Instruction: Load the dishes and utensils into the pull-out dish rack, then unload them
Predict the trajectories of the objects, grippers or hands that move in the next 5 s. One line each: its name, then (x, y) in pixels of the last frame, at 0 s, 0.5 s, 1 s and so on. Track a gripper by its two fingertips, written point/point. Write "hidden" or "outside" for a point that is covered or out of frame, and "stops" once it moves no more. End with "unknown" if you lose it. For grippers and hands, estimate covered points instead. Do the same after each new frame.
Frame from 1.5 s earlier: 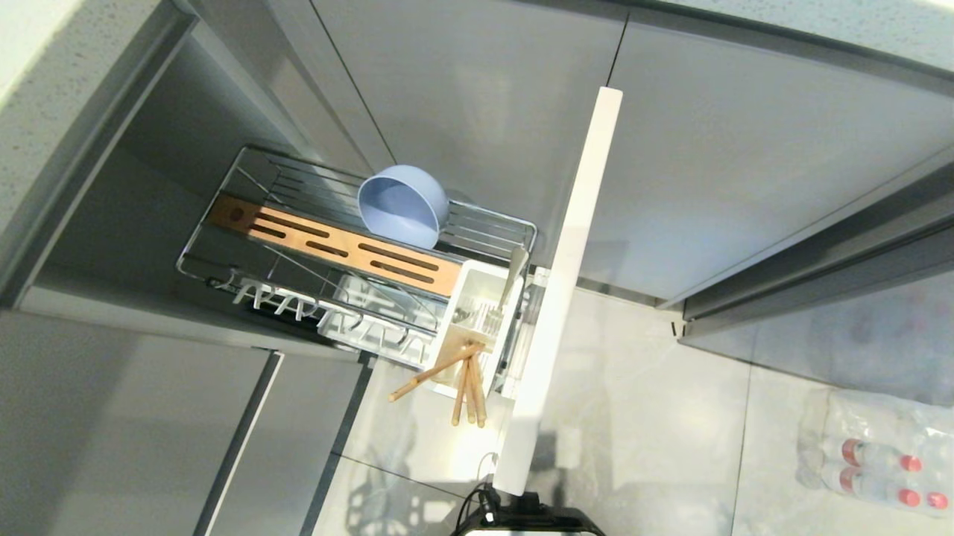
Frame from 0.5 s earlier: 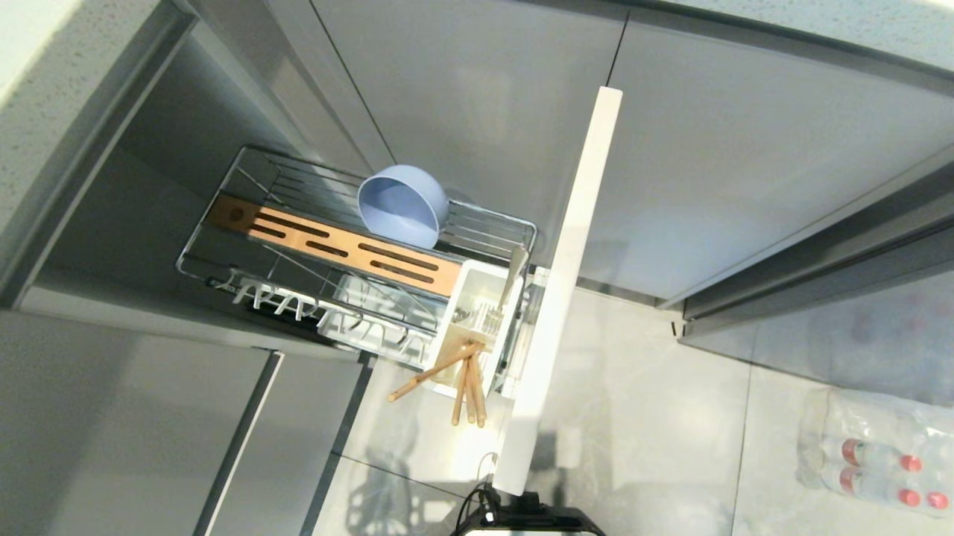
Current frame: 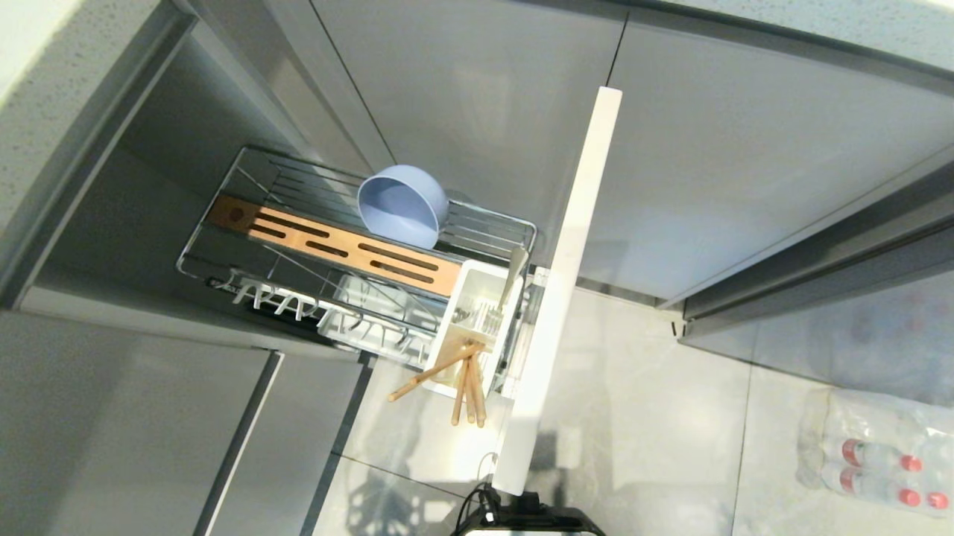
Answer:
metal serving spoon: hidden hidden hidden (35, 71) (120, 185) (199, 274) (262, 265) (359, 282) (392, 335) (412, 360) (432, 373)
robot's left gripper: outside outside outside outside (73, 220)/(72, 222) (215, 268)/(216, 270) (284, 245)/(286, 247) (372, 272)/(375, 273) (408, 325)/(411, 326) (426, 360)/(429, 361) (448, 365)/(451, 366)

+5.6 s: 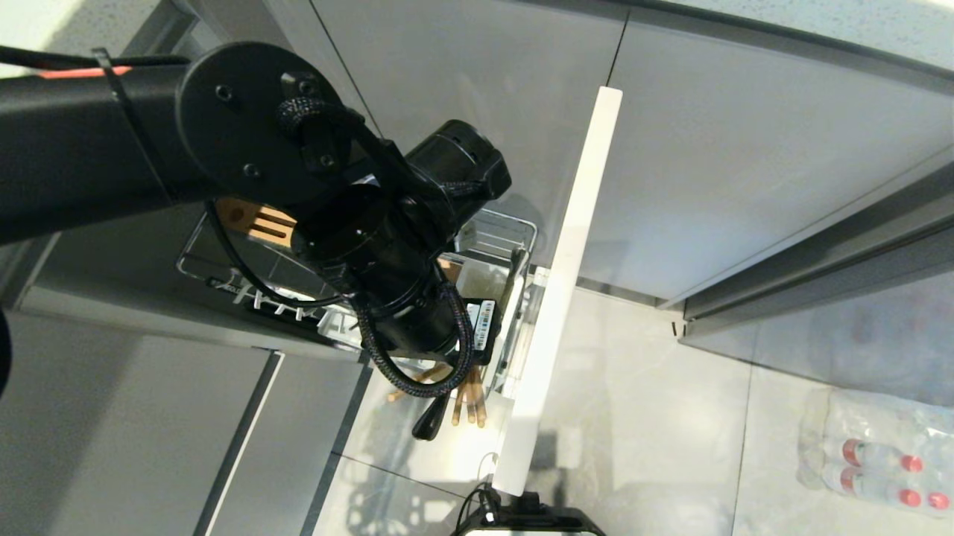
metal serving spoon: (453, 368) (471, 359) (469, 355) (465, 352) (465, 347) (465, 343) stops
robot's left gripper: (464, 363)/(466, 363) (481, 345)/(484, 345) (479, 353)/(481, 353) (470, 345)/(472, 345) (470, 342)/(472, 342) (469, 338)/(471, 338) (469, 337)/(471, 337) (464, 337)/(475, 337) (442, 335)/(497, 334) (418, 309)/(493, 305) (390, 276)/(469, 269)

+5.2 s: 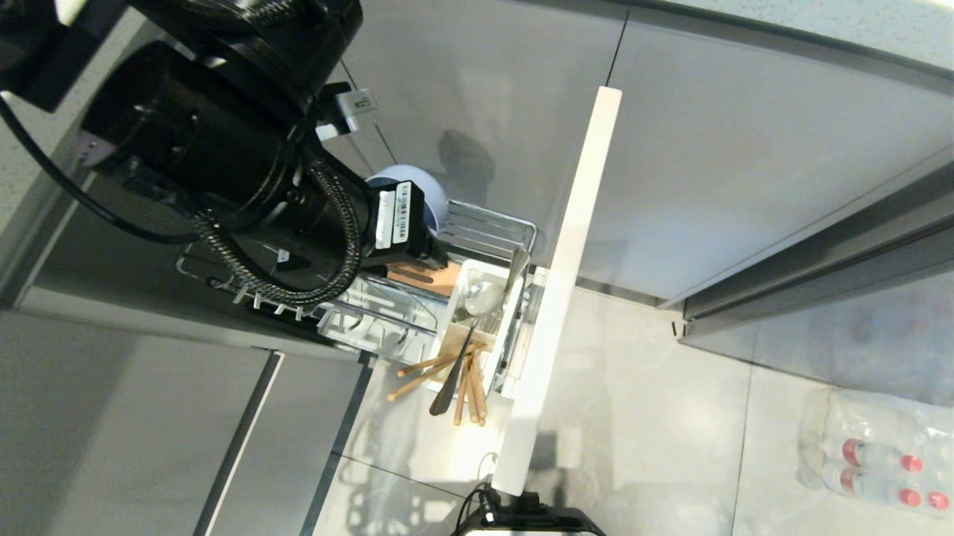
robot's left gripper: (386, 266)/(443, 261) (347, 221)/(349, 220) (163, 73)/(165, 72) outside outside outside outside outside outside outside outside

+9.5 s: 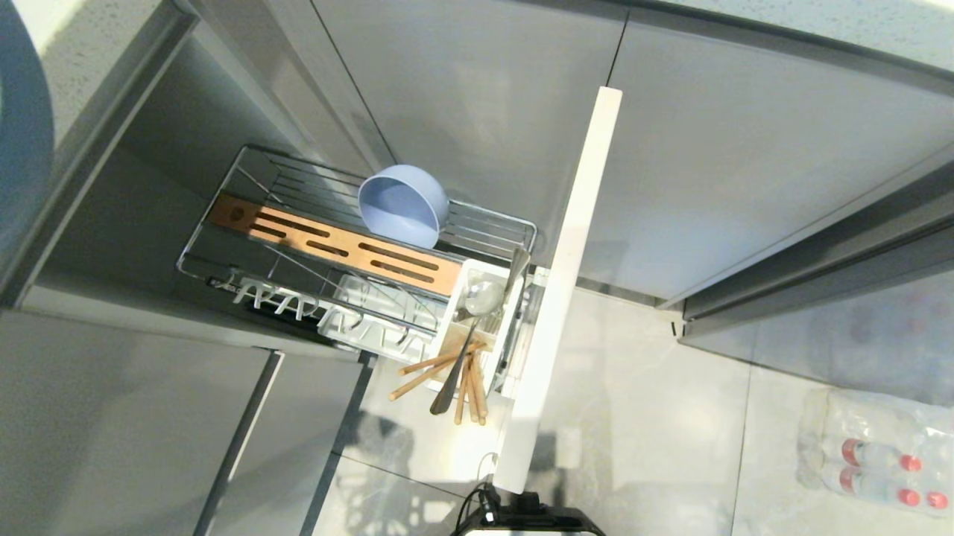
blue plate: (7, 119) (88, 109) (168, 100) (259, 107) (268, 149) (287, 210) (292, 237) (298, 258) (317, 248) (328, 240) (329, 237)
robot's left gripper: outside outside outside outside outside (221, 58)/(221, 54) (221, 142)/(221, 139) (233, 141)/(233, 137) (261, 144)/(261, 141) (263, 147)/(263, 144) (261, 140)/(260, 137)

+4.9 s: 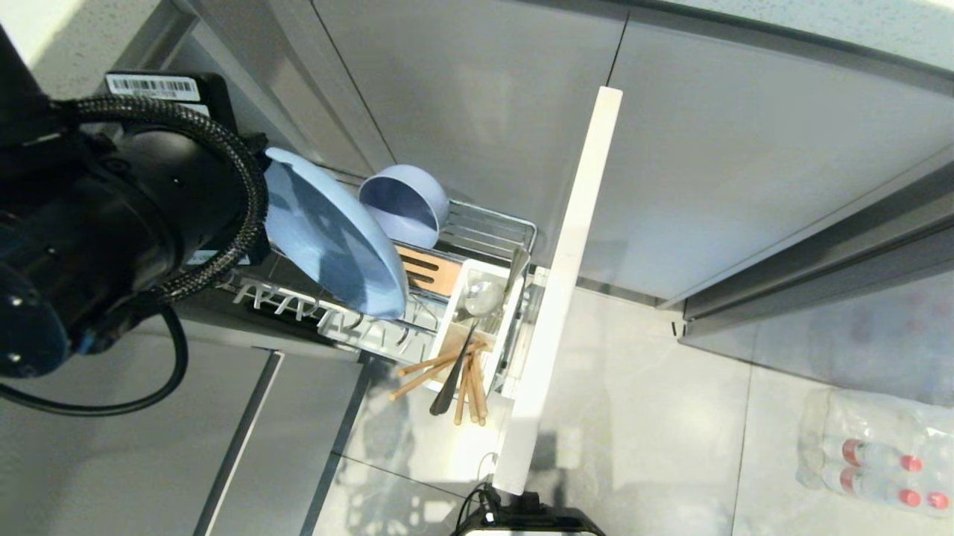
blue plate: (329, 235) (329, 243) (328, 251) (328, 253) (326, 244) (328, 260) (328, 267) (316, 238) (315, 249) (317, 263) (317, 248)
robot's left gripper: (259, 139)/(259, 136) (263, 152)/(263, 149) (260, 167)/(259, 164) (259, 166)/(259, 163) (256, 160)/(255, 157) (259, 176)/(258, 174) (265, 184)/(264, 181) (236, 155)/(235, 152) (235, 164)/(234, 161) (251, 190)/(249, 187) (237, 165)/(236, 162)

